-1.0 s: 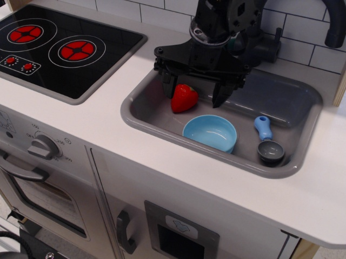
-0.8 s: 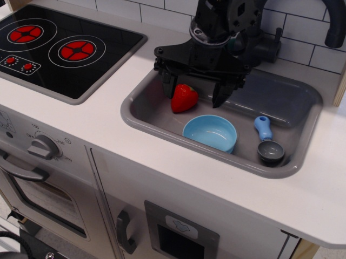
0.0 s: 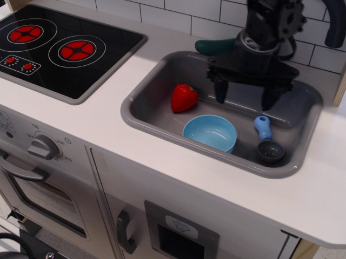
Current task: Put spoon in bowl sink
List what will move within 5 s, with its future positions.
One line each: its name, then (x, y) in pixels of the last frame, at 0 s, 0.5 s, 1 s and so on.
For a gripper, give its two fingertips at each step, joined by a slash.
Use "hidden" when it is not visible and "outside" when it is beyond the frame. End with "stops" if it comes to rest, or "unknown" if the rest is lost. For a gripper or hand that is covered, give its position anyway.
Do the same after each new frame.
blue-handled gray spoon: (268, 141) (268, 141) (268, 141) (267, 140) (267, 138) (257, 121) (238, 101) (212, 102) (204, 115) (205, 121) (207, 127)
black robot gripper: (221, 103)/(265, 111) (236, 119)/(278, 125) (242, 133)/(282, 138) (247, 135)/(279, 138) (256, 137)/(274, 137) (247, 120)/(266, 121) (229, 99)/(249, 102) (205, 100)/(224, 103) (198, 112)/(217, 115) (195, 104)/(226, 108) (192, 97)/(234, 101)

